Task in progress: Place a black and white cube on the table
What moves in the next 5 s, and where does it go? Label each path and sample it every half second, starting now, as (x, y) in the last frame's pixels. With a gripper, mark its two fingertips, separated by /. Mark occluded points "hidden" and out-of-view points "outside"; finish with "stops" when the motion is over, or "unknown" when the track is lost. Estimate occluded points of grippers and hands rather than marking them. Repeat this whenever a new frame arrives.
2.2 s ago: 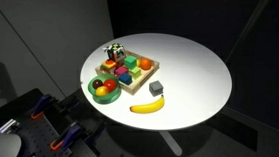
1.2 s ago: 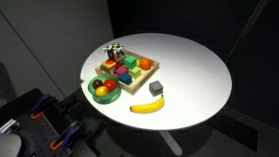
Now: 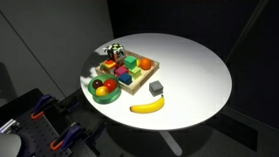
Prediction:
gripper: outside outside outside (83, 12)/(71, 8) (95, 21)/(83, 16) (105, 30)/(94, 24) (110, 38)/(100, 33) (110, 43)/(101, 38) (110, 45)/(101, 41) (112, 46)/(105, 42) (114, 48)/(106, 44)

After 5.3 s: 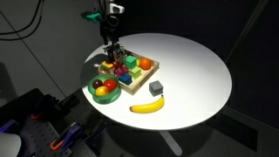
black and white patterned soft cube: (116, 53) (116, 54) (116, 54) (112, 53) (109, 53) (106, 52) (104, 52) (102, 52) (100, 52) (97, 53) (98, 56)
gripper: (114, 49)/(107, 45) (115, 51)/(107, 47) (115, 52)/(109, 49) (109, 50)/(107, 50) (104, 49)/(103, 48) (100, 50)/(99, 49) (98, 49)/(97, 49) (98, 49)/(97, 48) (95, 49)/(94, 49) (92, 50)/(91, 50) (94, 53)/(93, 53)

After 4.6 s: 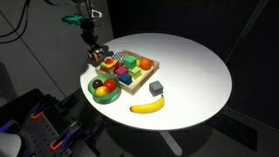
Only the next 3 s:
black and white patterned soft cube: (96, 54) (98, 56) (95, 59) (94, 61) stops
gripper: (92, 51)/(91, 51) (95, 53)/(93, 53) (98, 53)/(91, 51) (99, 50)/(91, 48) (99, 45)/(90, 43) (97, 42)/(88, 40) (93, 40)/(83, 37)

